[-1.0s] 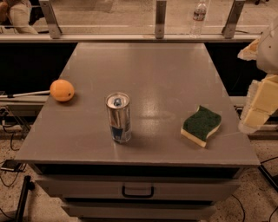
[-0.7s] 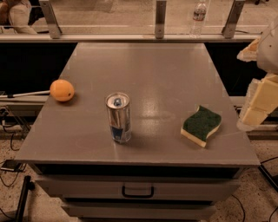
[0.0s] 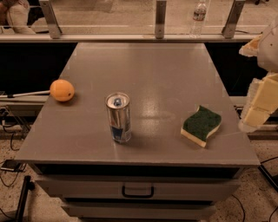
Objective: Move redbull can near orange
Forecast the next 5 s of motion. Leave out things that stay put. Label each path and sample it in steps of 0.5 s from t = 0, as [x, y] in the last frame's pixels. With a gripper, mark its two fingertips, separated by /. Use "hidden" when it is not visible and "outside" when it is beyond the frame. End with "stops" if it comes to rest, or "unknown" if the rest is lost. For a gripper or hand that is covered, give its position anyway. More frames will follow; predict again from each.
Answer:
robot gripper: [240, 52]/[244, 128] [203, 47]/[210, 122] [167, 42]/[175, 115] [163, 49]/[173, 122] [152, 68]/[163, 141] [146, 75]/[157, 148] [139, 75]/[145, 148] [132, 74]/[132, 145] [125, 77]/[120, 144] [119, 84]/[115, 135] [114, 91]/[111, 127]

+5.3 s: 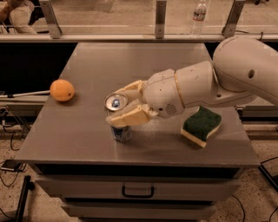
silver and blue Red Bull can: [119, 118] [112, 99] [106, 81] [101, 67] [101, 60] [97, 57] [94, 61] [94, 64] [90, 67] [87, 70] [86, 72]
robot gripper: [111, 96]/[108, 121] [105, 78]/[101, 100] [99, 59]/[95, 80] [95, 44]/[91, 64] [95, 38]/[90, 55] [91, 36]/[87, 51] [89, 41]/[84, 55] [89, 44]/[84, 57] [86, 47]/[81, 60] [86, 48]/[79, 64] [92, 45]/[84, 70]

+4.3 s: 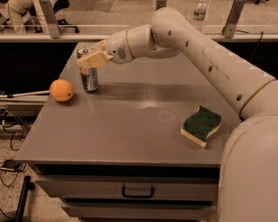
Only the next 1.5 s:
silver and blue Red Bull can: [88, 69] [86, 71] [84, 73] [83, 74]
robot gripper: [83, 49]/[78, 62] [90, 46]/[83, 68] [97, 42]/[88, 74] [101, 40]/[91, 78]

